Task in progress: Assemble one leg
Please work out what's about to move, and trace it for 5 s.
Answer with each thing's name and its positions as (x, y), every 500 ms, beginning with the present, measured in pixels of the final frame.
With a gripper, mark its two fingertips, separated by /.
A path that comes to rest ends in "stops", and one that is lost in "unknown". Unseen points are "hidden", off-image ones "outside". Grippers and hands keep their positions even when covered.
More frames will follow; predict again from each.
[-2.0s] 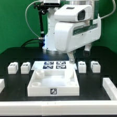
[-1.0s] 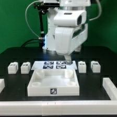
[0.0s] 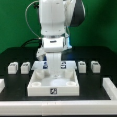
white square tabletop: (54, 82) (54, 83) (60, 84) (69, 86) (79, 89) (81, 89) stops
gripper: (55, 77)/(55, 71) (55, 75)/(55, 74) (56, 75)/(56, 74) (73, 79)/(73, 79) (81, 82)/(81, 81) (80, 84)/(79, 80) (80, 86)/(79, 78) (81, 82)/(81, 75) (89, 67)/(99, 62) (93, 64)/(109, 61) (94, 63)/(111, 61)

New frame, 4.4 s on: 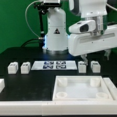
white table leg with tags: (96, 67) (96, 67) (96, 67) (96, 67) (96, 67) (97, 67) (97, 62) (97, 52) (96, 46) (95, 44) (92, 49)
gripper: (90, 65)/(105, 61) (95, 63)/(112, 61) (93, 63)/(109, 62) (92, 63)/(107, 61) (91, 65)/(106, 65) (94, 66)/(103, 65) (95, 66)/(102, 65) (94, 49)/(101, 48) (92, 47)/(99, 46) (91, 42)/(100, 40) (84, 44)/(94, 42)

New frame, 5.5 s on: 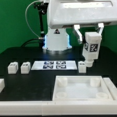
white table leg with tags: (92, 49) (102, 64) (103, 73) (104, 79) (105, 83) (104, 84) (103, 84) (103, 84) (103, 84) (103, 84) (105, 84)
gripper: (84, 43)/(95, 42) (95, 59)/(105, 57) (95, 69)/(105, 67) (98, 74)/(107, 73) (97, 78)/(107, 77) (96, 79)/(108, 77) (92, 80)/(113, 76) (92, 78)/(113, 74) (93, 78)/(115, 73) (94, 82)/(116, 76) (99, 81)/(112, 79)

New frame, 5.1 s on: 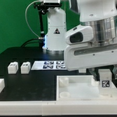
white table leg with tags: (105, 84) (105, 84) (106, 85) (106, 85) (106, 85) (109, 84) (106, 85) (106, 85) stops
gripper: (100, 80)/(111, 79) (100, 80)/(110, 82) (106, 79)/(111, 83) (97, 76)/outside (98, 81)/outside (103, 83)/outside (101, 84)/(111, 85) (101, 84)/(107, 86) (96, 82)/(116, 84) (93, 85)/outside (98, 84)/(113, 82)

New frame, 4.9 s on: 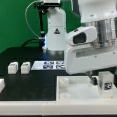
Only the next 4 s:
gripper: (96, 85)/(115, 81) (99, 83)/(110, 84) (101, 82)/(106, 85) (102, 81)/(110, 87) (96, 82)/outside (94, 84)/outside (101, 83)/(112, 84) (104, 81)/(108, 86) (106, 81)/(105, 86)

